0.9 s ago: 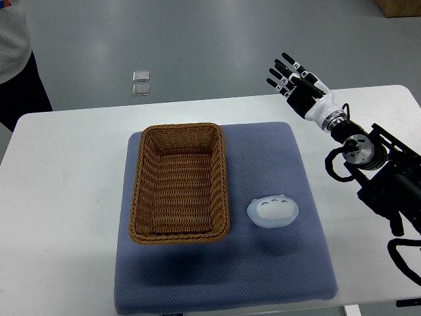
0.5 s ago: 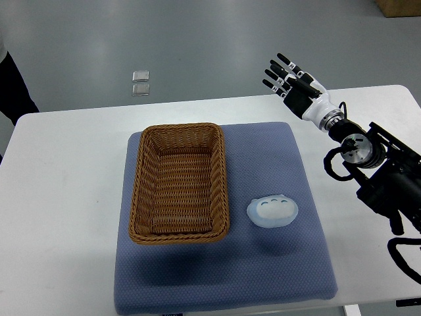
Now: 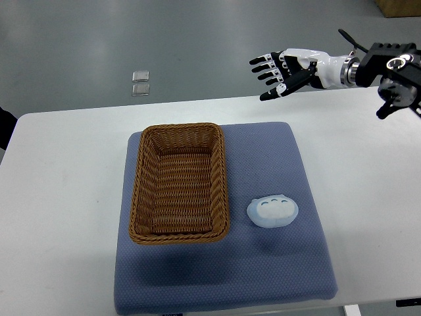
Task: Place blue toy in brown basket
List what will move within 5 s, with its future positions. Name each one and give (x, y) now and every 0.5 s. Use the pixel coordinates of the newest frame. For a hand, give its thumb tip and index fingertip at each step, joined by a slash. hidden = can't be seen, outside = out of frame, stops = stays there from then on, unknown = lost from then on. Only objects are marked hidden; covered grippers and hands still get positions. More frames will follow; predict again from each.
light blue plush toy: (272, 211) (272, 211) (272, 211) (272, 211) (272, 211) (276, 208) (268, 183) (232, 156) (186, 172) (182, 176) (184, 175)
black and white robot hand: (261, 98)/(250, 63) (289, 163)/(253, 132) (297, 196)/(258, 166) (289, 215)/(254, 183) (283, 225)/(250, 191) (280, 218)/(259, 188) (267, 185)/(257, 160) (230, 157)/(219, 132) (184, 174)/(173, 153) (184, 184)/(165, 163) (181, 178)/(156, 147)

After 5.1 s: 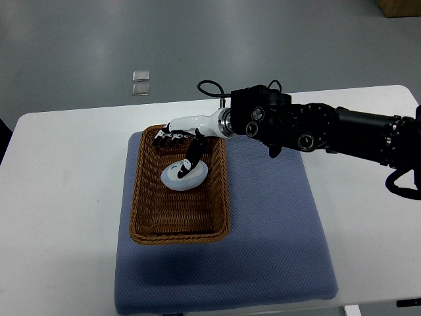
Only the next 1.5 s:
black and white robot hand: (179, 176)/(154, 143) (203, 104)/(189, 66) (248, 63)/(244, 29) (288, 72)/(276, 51)

